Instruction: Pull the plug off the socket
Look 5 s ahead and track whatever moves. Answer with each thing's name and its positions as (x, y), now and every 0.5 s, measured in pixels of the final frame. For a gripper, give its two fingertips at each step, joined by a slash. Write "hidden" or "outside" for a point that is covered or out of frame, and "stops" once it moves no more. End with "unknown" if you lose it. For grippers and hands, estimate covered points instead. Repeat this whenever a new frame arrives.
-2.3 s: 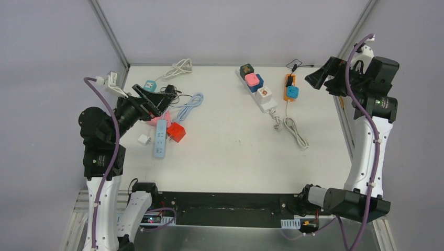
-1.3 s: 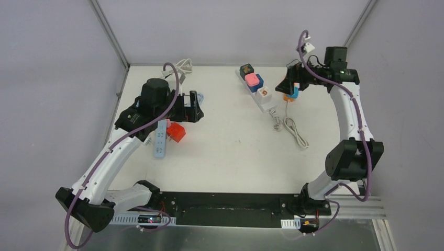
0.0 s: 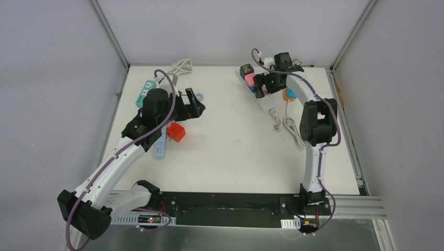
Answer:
white power strip: (256, 91) (255, 93) (245, 118) (238, 141) (234, 152) stops
pink plug: (252, 80) (251, 82) (245, 110) (238, 138) (236, 149) (237, 149) (237, 148) (237, 148) hidden hidden hidden
dark green cube adapter: (246, 71) (245, 73) (232, 103) (221, 134) hidden hidden hidden hidden hidden hidden hidden
blue cube adapter: (255, 83) (254, 85) (247, 112) (239, 136) (236, 147) stops
white cube adapter: (264, 94) (264, 97) (262, 121) (258, 140) (256, 148) stops
robot's left gripper: (187, 107)/(205, 105) (183, 107)/(202, 105) (193, 107)/(209, 109) (204, 113)/(217, 127) (221, 133)/(229, 153) (233, 142)/(235, 165) (236, 142)/(236, 162) (234, 137)/(236, 154) (234, 134)/(238, 150) (238, 141)/(240, 151) (236, 139)/(238, 145)
robot's right gripper: (257, 97)/(271, 91) (258, 98)/(267, 93) (259, 122)/(264, 115) (254, 153)/(253, 143) (254, 158)/(255, 143) (258, 148)/(261, 135) (259, 142)/(264, 133) stops

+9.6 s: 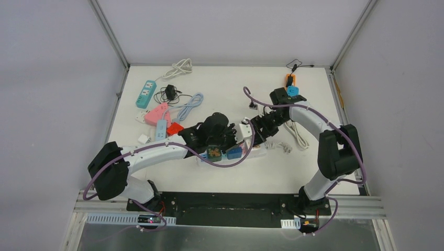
pink plug: (234, 146) (234, 146) (234, 146) (234, 146) (234, 146) (234, 146) hidden (233, 146) (232, 141) (225, 131) (213, 124)
robot's left gripper: (240, 142)/(240, 144) (240, 142)/(241, 145) (240, 143)/(240, 145) (240, 142)/(240, 145) (239, 143)/(240, 145) (238, 143)/(239, 145) (237, 143)/(238, 145) (240, 140)/(241, 142) (238, 135)/(239, 137) (227, 129)/(229, 131) (216, 120)/(218, 120)
robot's right gripper: (252, 145)/(261, 139) (257, 138)/(265, 132) (245, 130)/(245, 130) (235, 141)/(235, 141) (235, 143)/(235, 143) (234, 144)/(234, 144) (233, 145)/(233, 145) (233, 145)/(233, 145) (231, 146)/(233, 145) (234, 145)/(235, 144) (245, 136)/(246, 135)

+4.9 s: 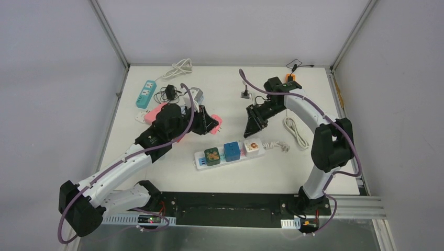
pink plug: (215, 124) (203, 121) (197, 126) stops
robot's left gripper: (217, 120)/(218, 121) (205, 117)/(207, 117) (199, 123)/(201, 122) (198, 121)/(200, 121) (190, 117)/(200, 115) (185, 103)/(197, 102) (182, 106)/(197, 108) (211, 129)/(220, 147) (214, 142)/(220, 164) (209, 144)/(215, 164) (213, 148)/(217, 163)
robot's right gripper: (244, 137)/(245, 135) (247, 135)/(248, 134) (248, 135)/(249, 134) (248, 135)/(249, 134) (249, 136)/(250, 134) (251, 136)/(252, 133) (256, 143)/(254, 133) (260, 151)/(251, 132) (257, 157)/(252, 140) (256, 155)/(252, 138) (254, 150)/(254, 135)

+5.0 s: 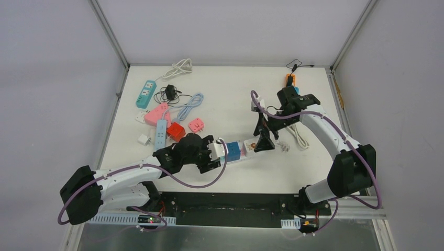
white power strip: (230, 155) (241, 148) (252, 144) (252, 144) (252, 144) (252, 144) (251, 145) stops
dark green cube adapter: hidden (225, 150) (236, 146) (236, 146) (236, 146) (236, 146) hidden hidden (234, 143) (223, 129) (204, 127)
blue cube adapter: (232, 151) (243, 144) (254, 139) stops
white cube adapter: (253, 146) (264, 138) (275, 133) stops
bundled white cable: (296, 132) (298, 132) (304, 130) stops
robot's left gripper: (213, 148)/(217, 163) (226, 143)/(230, 154) (238, 138)/(242, 149) (238, 138)/(243, 149) (238, 139)/(243, 149) (238, 140)/(243, 150) (237, 140)/(243, 150) (237, 140)/(243, 150) (235, 134)/(242, 143) (218, 125)/(227, 128) (196, 125)/(206, 124)
robot's right gripper: (254, 150)/(254, 135) (254, 139)/(260, 129) (256, 131)/(257, 130) (255, 137)/(255, 137) (255, 139)/(255, 138) (255, 139)/(255, 139) (255, 140)/(255, 139) (254, 140)/(255, 140) (254, 140)/(254, 140) (253, 139)/(255, 138) (253, 134)/(255, 133)

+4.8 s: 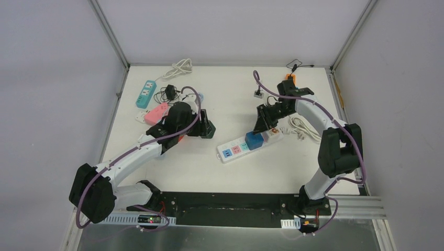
dark green cube adapter: (207, 130) (197, 121) (192, 117) (190, 115) (189, 114) (190, 114) (196, 109) (204, 108) stops
robot's left gripper: (202, 126)/(212, 127) (191, 118)/(201, 116) (187, 114)/(197, 111) (186, 113)/(195, 109) (185, 112)/(194, 108) (181, 111)/(194, 107) (178, 105)/(191, 100) (171, 104)/(188, 99) (167, 102)/(184, 99) (183, 106)/(196, 102) (208, 117)/(222, 117)
robot's right gripper: (253, 134)/(255, 132) (255, 133)/(257, 131) (257, 134)/(259, 132) (257, 134)/(259, 133) (258, 134)/(260, 133) (258, 134)/(260, 132) (258, 134)/(261, 132) (259, 133)/(261, 131) (260, 132)/(262, 130) (262, 131)/(265, 129) (264, 130)/(266, 129)

